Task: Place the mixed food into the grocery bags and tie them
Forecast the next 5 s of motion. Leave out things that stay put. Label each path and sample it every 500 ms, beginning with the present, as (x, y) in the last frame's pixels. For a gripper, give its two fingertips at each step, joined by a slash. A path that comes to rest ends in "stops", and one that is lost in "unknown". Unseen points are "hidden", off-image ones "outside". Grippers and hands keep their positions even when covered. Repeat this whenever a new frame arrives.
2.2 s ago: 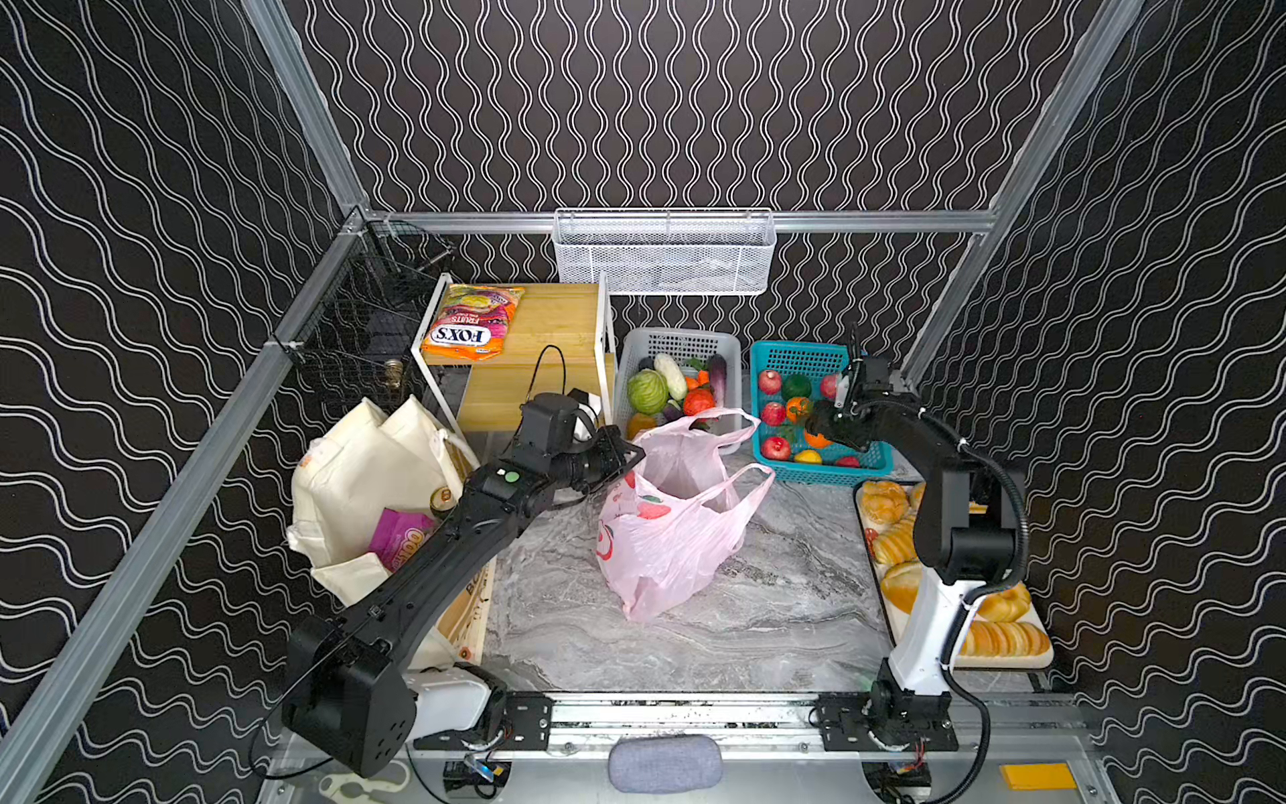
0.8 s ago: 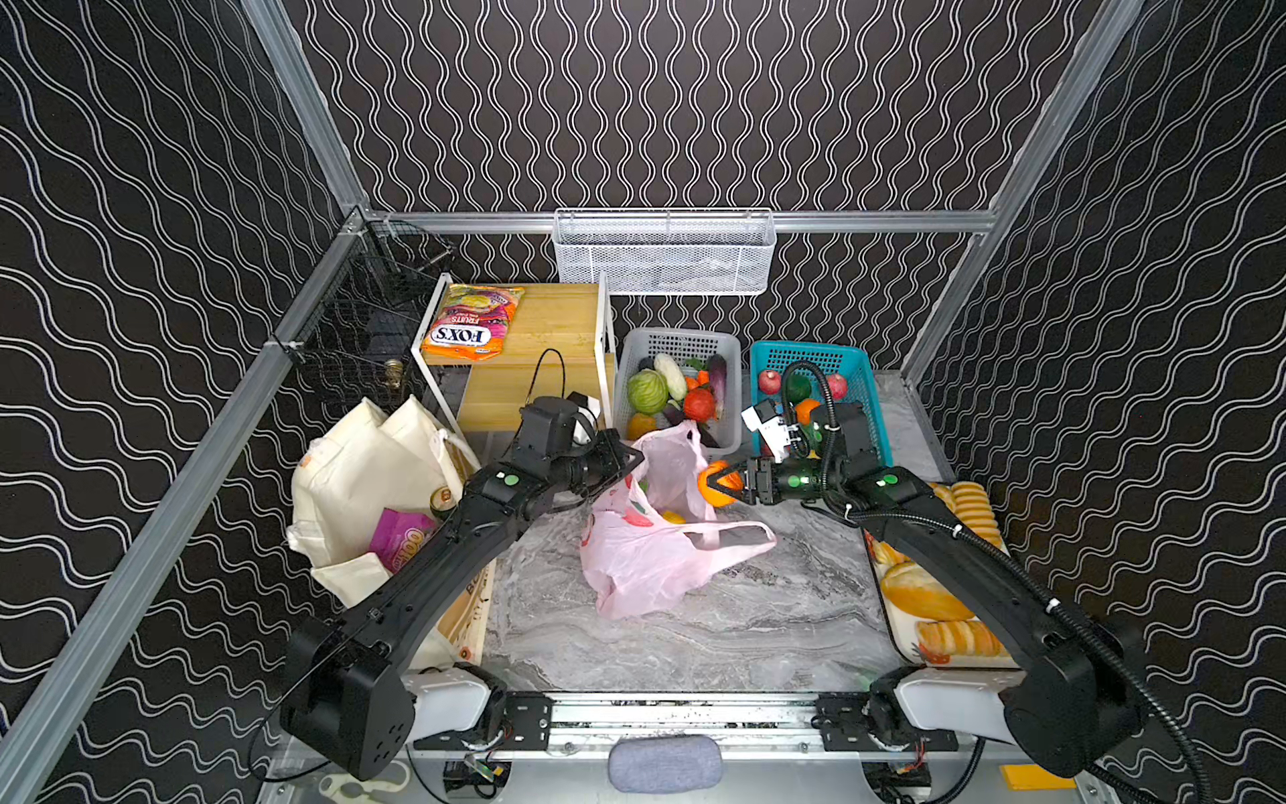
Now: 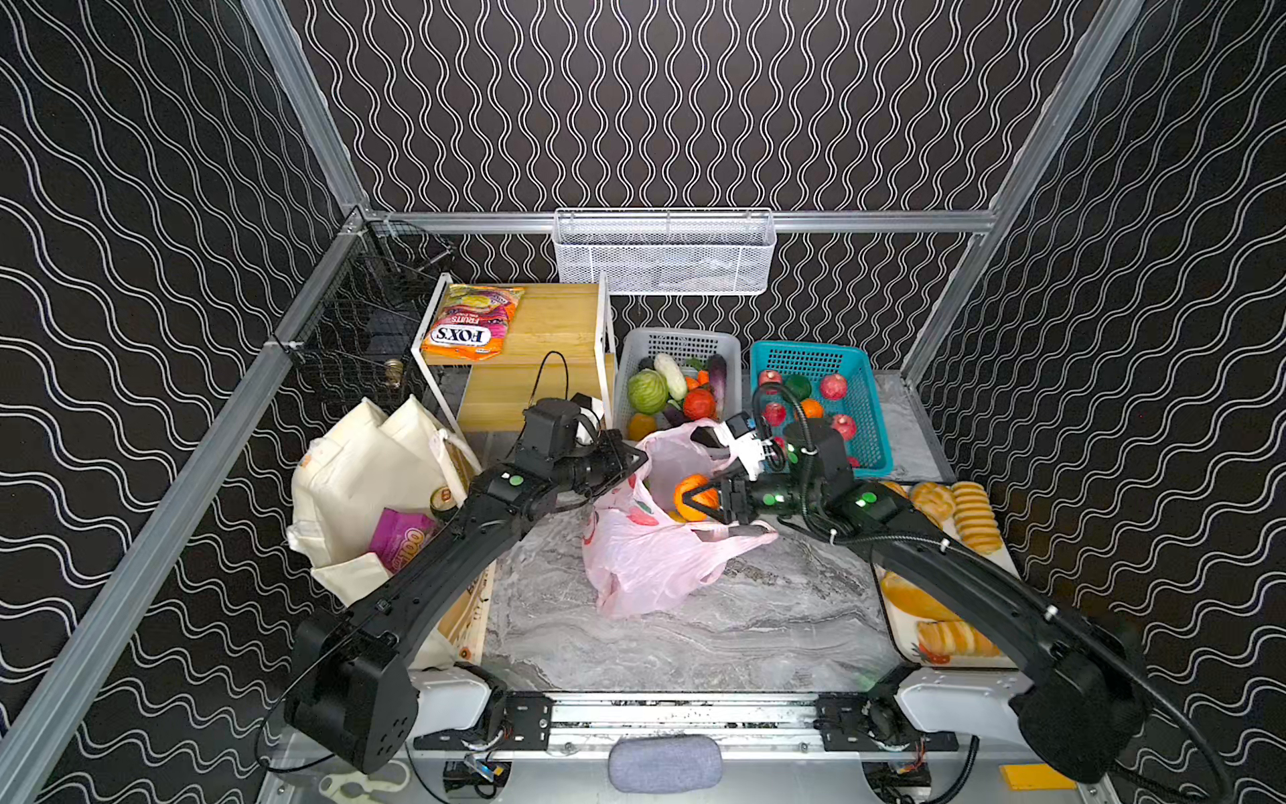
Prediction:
orange: (695, 496) (665, 480) hidden hidden (659, 490) stops
yellow lemon: hidden hidden hidden (808, 458) (808, 458) (808, 458) (815, 455) (805, 460) (753, 483) (712, 479) (669, 452)
robot's right gripper: (686, 498)/(699, 488) (682, 454)/(710, 433) (808, 416)/(850, 407) (828, 425)/(855, 439) (810, 435)/(835, 448) (796, 446)/(825, 455) (797, 460)/(818, 465) (814, 432)/(836, 437) (739, 473)/(753, 472) (697, 471)/(704, 466) (654, 443)/(668, 435)

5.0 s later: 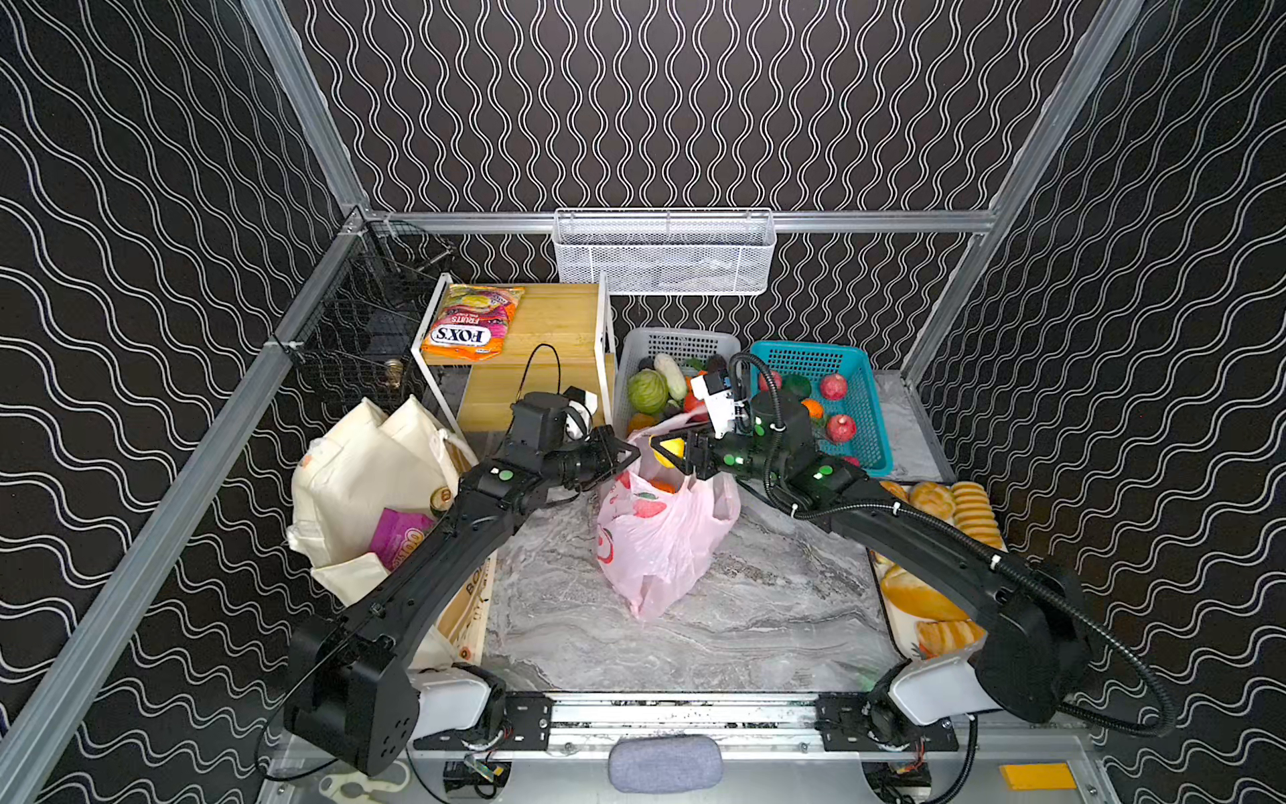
robot's right gripper: (654, 443)/(668, 435) (649, 451)/(677, 437) (693, 422)/(724, 387) (832, 358)/(869, 363) (808, 408)/(836, 419) (767, 443)/(794, 458) (769, 443)/(786, 453) (781, 419)/(798, 429) (745, 461)/(753, 463) (661, 465)/(672, 452) (636, 450)/(661, 435)

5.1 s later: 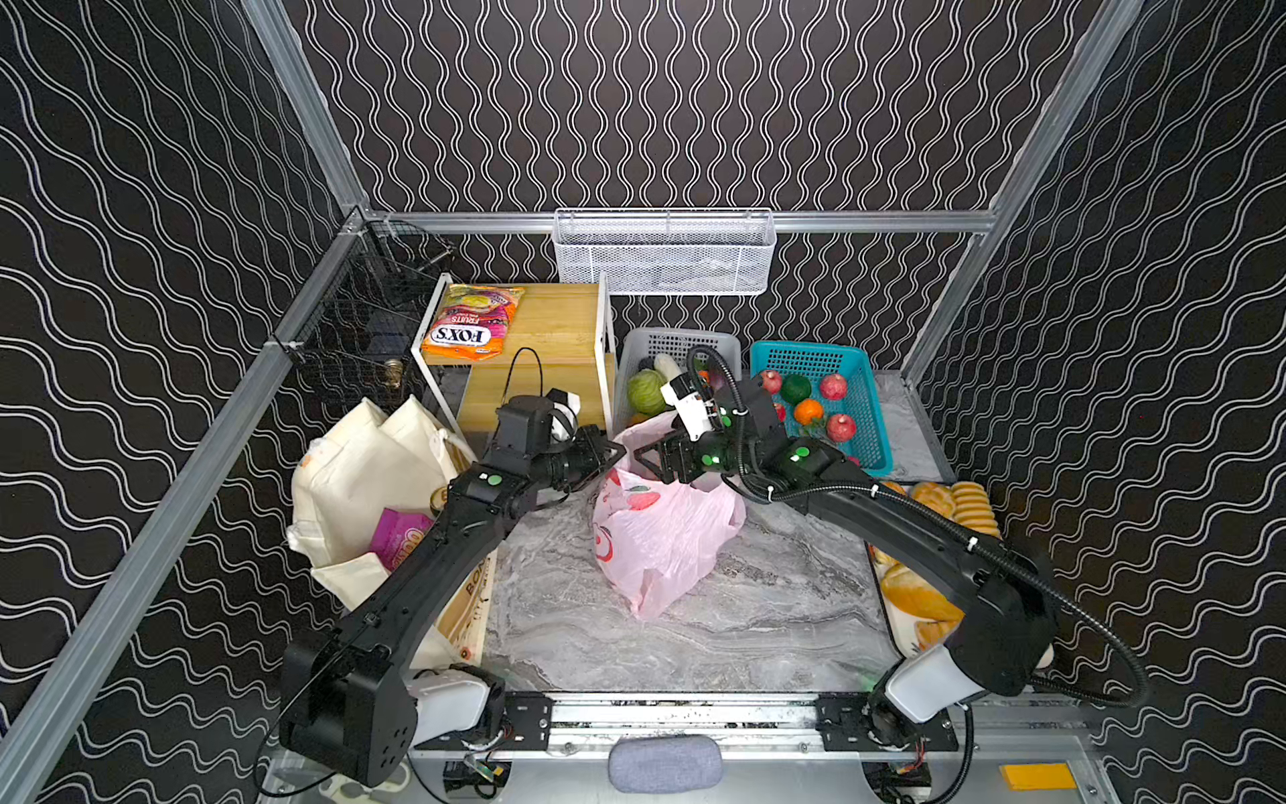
pink plastic bag: (665, 519) (666, 517) (667, 515) (670, 515) (675, 517) (675, 517) (678, 518) (686, 523) (702, 531) (709, 531) (716, 529)
orange: hidden hidden hidden hidden hidden hidden hidden (680, 502) (703, 533) (711, 537) (714, 539)
robot's left gripper: (624, 449)/(624, 449) (620, 448)/(620, 448) (622, 446)/(622, 446) (617, 445)/(618, 445) (604, 407)/(630, 406) (698, 368)/(719, 406) (726, 404)/(729, 422) (692, 395)/(692, 396) (619, 428)/(619, 428) (568, 433)/(602, 433) (685, 391)/(708, 401)
robot's right gripper: (636, 455)/(663, 438) (708, 443)/(742, 419) (742, 436)/(758, 451) (731, 432)/(731, 432) (746, 444)/(746, 444) (744, 444)/(745, 444) (741, 445)/(741, 445) (770, 436)/(770, 436) (787, 414)/(788, 414) (754, 420)/(754, 420) (757, 420)/(757, 420)

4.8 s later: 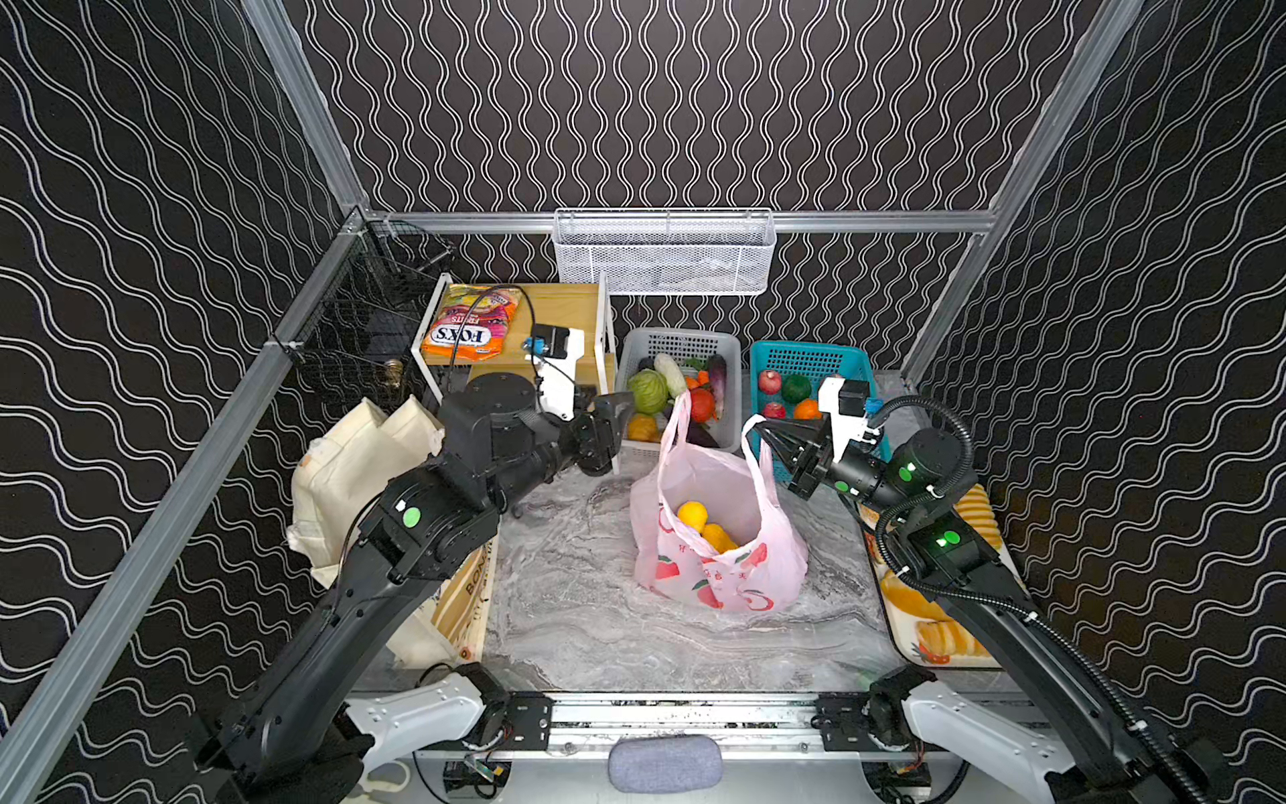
robot's left gripper: (600, 390)/(634, 397) (738, 414)/(757, 425) (760, 432)/(761, 433) (758, 431)/(758, 431) (751, 426)/(751, 426) (753, 421)/(753, 421) (684, 383)/(717, 401) (659, 418)/(684, 442) (668, 427)/(682, 470) (682, 409)/(690, 452) (679, 418)/(691, 450)
robot's right gripper: (756, 422)/(756, 421) (760, 423)/(760, 423) (759, 428)/(759, 428) (740, 469)/(767, 421) (740, 472)/(751, 454) (741, 463)/(745, 458) (742, 458)/(742, 458) (756, 448)/(756, 447) (763, 449)/(763, 449) stops

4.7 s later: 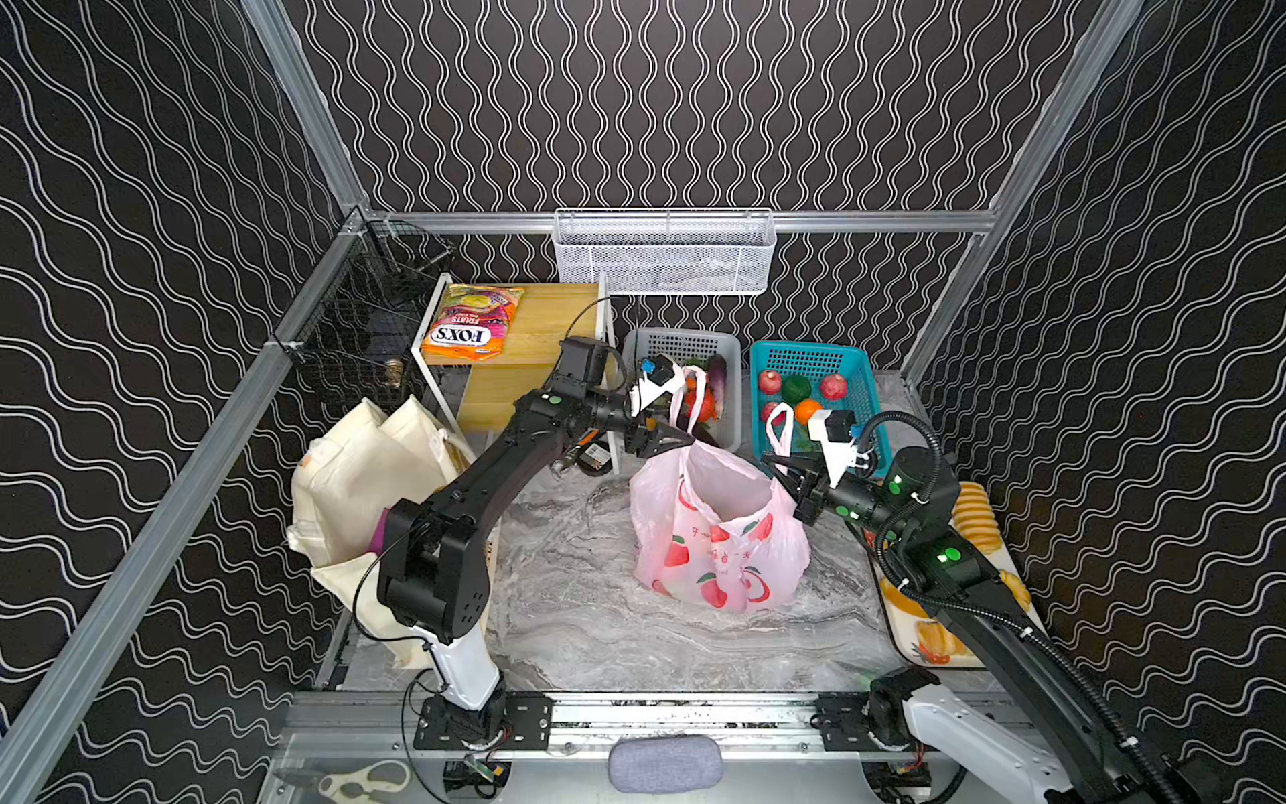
pink plastic bag: (717, 525) (719, 525) (717, 525) (719, 525) (719, 526) (719, 528) (724, 537) (725, 545) stops
robot's left gripper: (686, 409)/(692, 439) (680, 422)/(695, 452) (683, 420)/(698, 443) (678, 426)/(701, 454) (682, 423)/(696, 443) (684, 441)/(684, 442) (718, 474)/(718, 474) (725, 486)/(725, 486) (728, 494)/(728, 494) stops
robot's right gripper: (763, 456)/(763, 456) (762, 456)/(762, 455) (763, 456)/(764, 455) (761, 455)/(762, 454) (760, 457)/(762, 455) (757, 450)/(759, 448) (742, 449)/(745, 447) (732, 466)/(734, 462) (733, 490)/(741, 473) (732, 488)/(741, 470) (732, 480)/(739, 466)

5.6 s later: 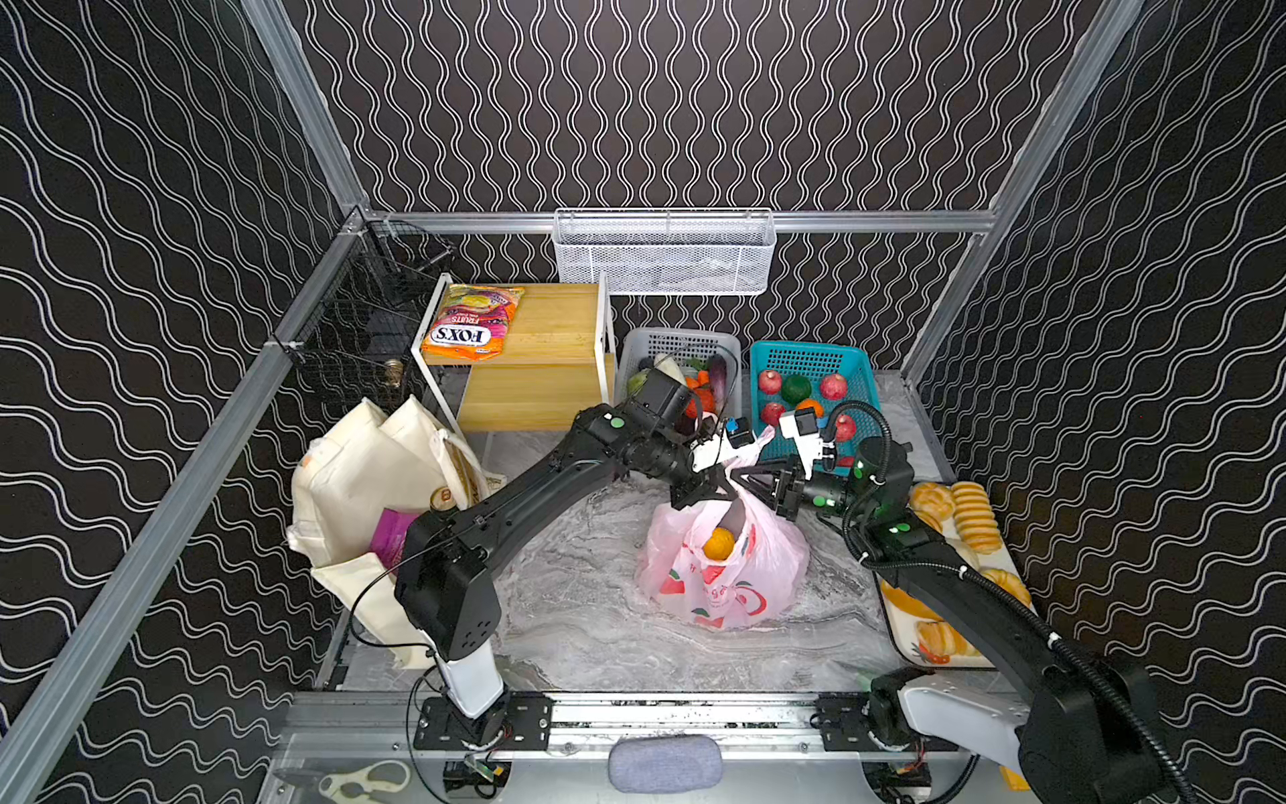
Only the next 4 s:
robot's left gripper: (735, 497)/(736, 497) (721, 478)/(726, 496) (686, 428)/(702, 449) (681, 404)/(703, 418) (690, 406)/(706, 418) (698, 426)/(698, 426) (732, 473)/(732, 473) (749, 508)/(749, 508) (751, 491)/(751, 491)
robot's right gripper: (733, 473)/(735, 469) (737, 470)/(737, 470) (738, 469)/(738, 469) (737, 468)/(737, 468) (737, 467)/(737, 467) (746, 458)/(746, 458) stops

